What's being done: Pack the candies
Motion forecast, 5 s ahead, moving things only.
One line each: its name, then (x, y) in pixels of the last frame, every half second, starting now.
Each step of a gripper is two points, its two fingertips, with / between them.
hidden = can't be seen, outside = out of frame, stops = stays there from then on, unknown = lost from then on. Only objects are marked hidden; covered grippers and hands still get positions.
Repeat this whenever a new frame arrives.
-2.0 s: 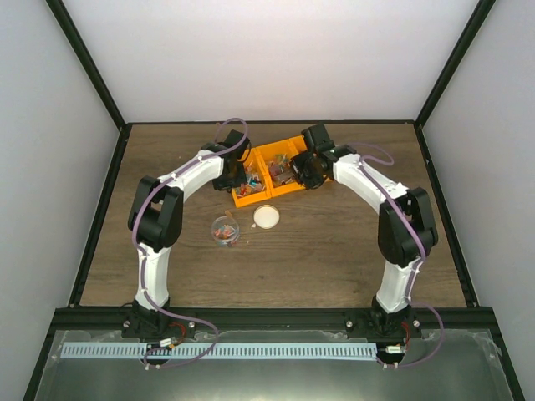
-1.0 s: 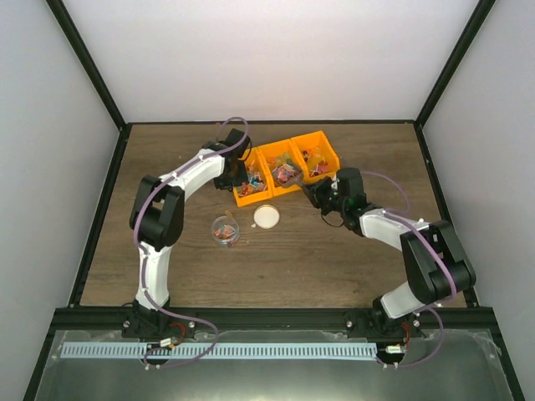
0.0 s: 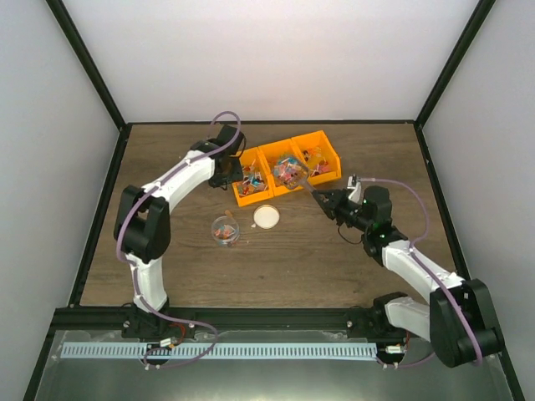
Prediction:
brown slotted scoop: (294, 175) (272, 205) (264, 212) (257, 218) (249, 221) (244, 219) (246, 218) (244, 214) (257, 196) (268, 176) (259, 173)
robot's left gripper: (222, 180)/(235, 177) (203, 203)/(216, 199) (192, 211)/(204, 206) (189, 216)/(201, 210) (185, 218)/(197, 212) (184, 219)/(196, 213) (184, 221)/(195, 214) (183, 220)/(195, 214) (187, 201)/(200, 194) (201, 169)/(214, 162) (208, 168)/(220, 163)
robot's right gripper: (314, 192)/(315, 194) (297, 221)/(297, 222) (289, 226)/(290, 227) (282, 229)/(283, 229) (271, 230)/(273, 230) (266, 229)/(268, 228) (266, 227)/(268, 226) (258, 230)/(260, 228) (289, 190)/(292, 191) (277, 174)/(279, 176) (267, 171)/(269, 173)

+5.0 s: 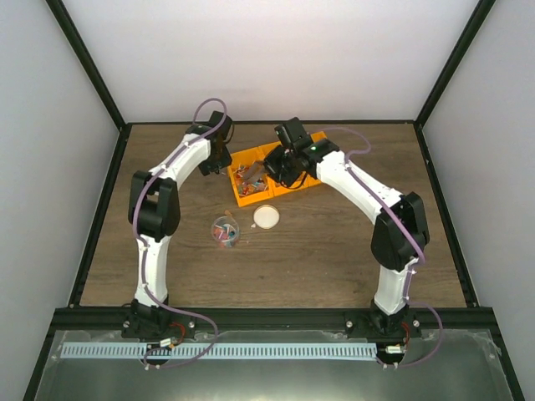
brown slotted scoop: (258, 172) (263, 182) (267, 187) (268, 189) (264, 182) (268, 189) (266, 186) (268, 189) (266, 187) (266, 186) (256, 179)
robot's left gripper: (207, 170)/(220, 164) (216, 159)/(228, 154) (228, 171)/(239, 168) (234, 175)/(238, 174) (235, 174)/(237, 173) (236, 175)/(238, 174) (235, 174)/(237, 173) (236, 174)/(238, 173) (230, 169)/(232, 168) (233, 171)/(235, 170) (229, 169)/(231, 168)
robot's right gripper: (267, 170)/(269, 173) (269, 178)/(271, 181) (273, 182)/(275, 184) (277, 183)/(279, 185) (270, 181)/(271, 183) (276, 185)/(278, 187) (273, 181)/(275, 183) (279, 186)/(281, 188) (268, 183)/(270, 185) (274, 184)/(276, 187) (265, 183)/(267, 185)

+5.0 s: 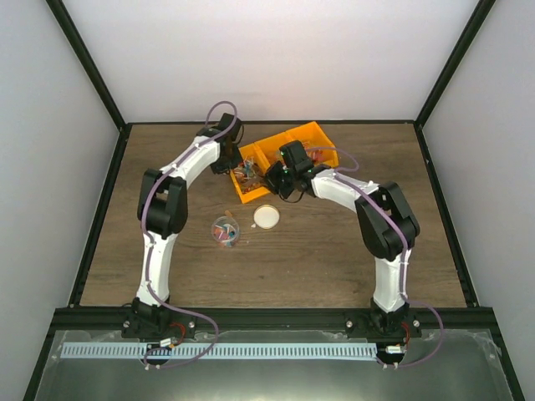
orange three-compartment bin: (283, 161) (288, 166) (285, 163) (289, 167) stops
brown slotted scoop: (255, 179) (262, 184) (256, 178) (260, 184) (263, 185) (264, 184) (265, 184) (271, 182) (266, 190) (258, 200) (248, 213)
robot's left gripper: (228, 168)/(230, 167) (232, 170)/(235, 169) (231, 169)/(234, 168) (235, 171)/(237, 170) (235, 171)/(237, 171) (235, 171)/(237, 171) (234, 171)/(236, 170) (229, 173)/(236, 170) (220, 171)/(234, 166) (206, 171)/(219, 165) (201, 176)/(214, 169)
robot's right gripper: (264, 183)/(265, 184) (269, 179)/(271, 181) (262, 181)/(263, 183) (268, 191)/(269, 193) (273, 195)/(274, 196) (275, 193)/(277, 195) (277, 193)/(279, 194) (288, 197)/(289, 199) (291, 197)/(292, 199) (279, 214)/(280, 215) (268, 224)/(269, 225)

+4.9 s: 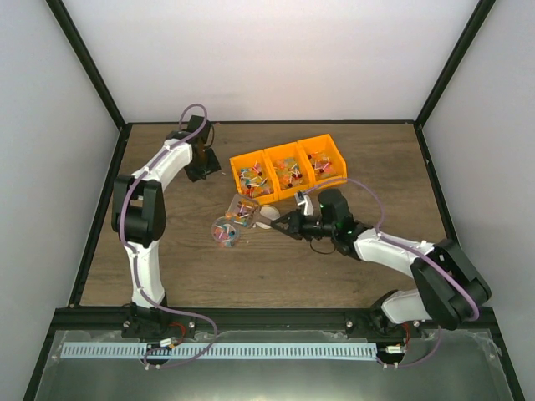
brown slotted scoop: (248, 213) (247, 214) (247, 214) (247, 215) (248, 212) (314, 174) (359, 167) (373, 168) (372, 183) (371, 187) (371, 188)
robot's left gripper: (201, 176)/(214, 170) (199, 175)/(212, 168) (199, 176)/(212, 169) (199, 176)/(212, 170) (199, 178)/(212, 171) (200, 180)/(213, 174) (212, 181)/(226, 174) (217, 183)/(231, 177) (218, 179)/(232, 172) (218, 176)/(232, 169) (227, 176)/(242, 169)
robot's right gripper: (271, 224)/(272, 225) (269, 225)/(271, 225) (267, 224)/(269, 224) (261, 225)/(264, 224) (262, 223)/(264, 222) (326, 188)/(328, 189) (370, 182)/(371, 184) (382, 180)/(382, 182) (378, 196)/(380, 203) (387, 198)/(395, 213) (386, 202)/(394, 217)

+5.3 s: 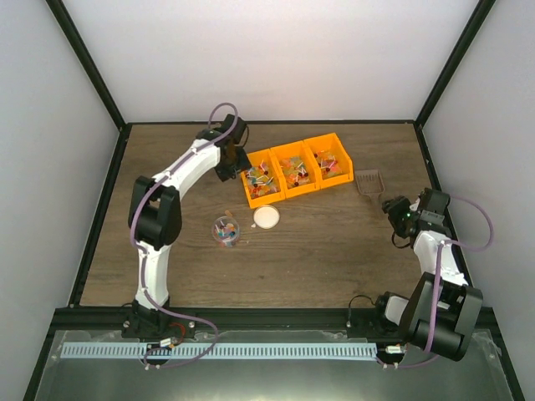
round white and gold lid: (266, 216) (266, 216) (266, 216) (266, 216) (266, 216) (266, 216) (266, 215) (265, 208) (253, 194) (253, 189) (257, 180)
robot's left gripper: (230, 175)/(245, 168) (240, 181)/(246, 178) (240, 182)/(243, 181) (236, 177)/(238, 176) (210, 177)/(238, 172) (185, 199)/(212, 189) (185, 198)/(211, 188) (182, 202)/(202, 189) (205, 198)/(219, 180) (228, 207)/(220, 183) (253, 186)/(240, 163)
robot's right gripper: (385, 202)/(392, 216) (382, 202)/(389, 214) (377, 206)/(384, 217) (329, 202)/(339, 208) (280, 209)/(292, 211) (276, 217)/(287, 217) (281, 218)/(281, 218) (278, 207)/(278, 207) (260, 199)/(260, 199) (258, 180)/(259, 180) (256, 175)/(256, 174)

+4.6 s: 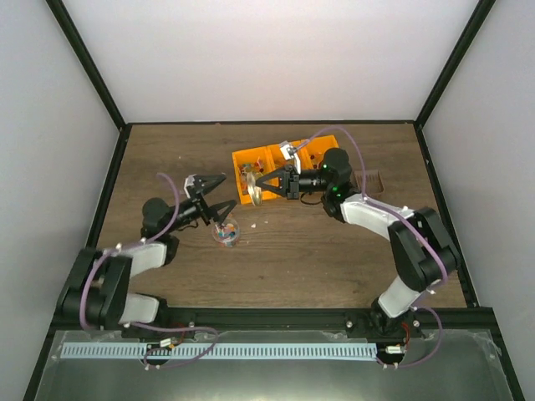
round white and gold lid: (254, 189) (257, 177) (256, 175) (256, 175) (257, 175) (258, 175) (260, 175) (262, 177) (260, 184) (246, 194) (228, 209)
robot's left gripper: (237, 201)/(226, 177) (254, 181)/(241, 159) (261, 181)/(249, 159) (262, 183)/(250, 160) (262, 183)/(251, 162) (262, 183)/(252, 163) (263, 181)/(254, 161) (265, 185)/(257, 163) (261, 190)/(266, 169) (237, 200)/(255, 184) (213, 209)/(238, 201)
robot's right gripper: (257, 182)/(257, 182) (257, 170)/(257, 170) (257, 168)/(257, 168) (257, 170)/(257, 170) (259, 169)/(259, 168) (260, 170)/(260, 170) (274, 160)/(274, 160) (291, 165)/(290, 165) (293, 168)/(293, 168) (295, 174)/(295, 174) (296, 179)/(296, 179)

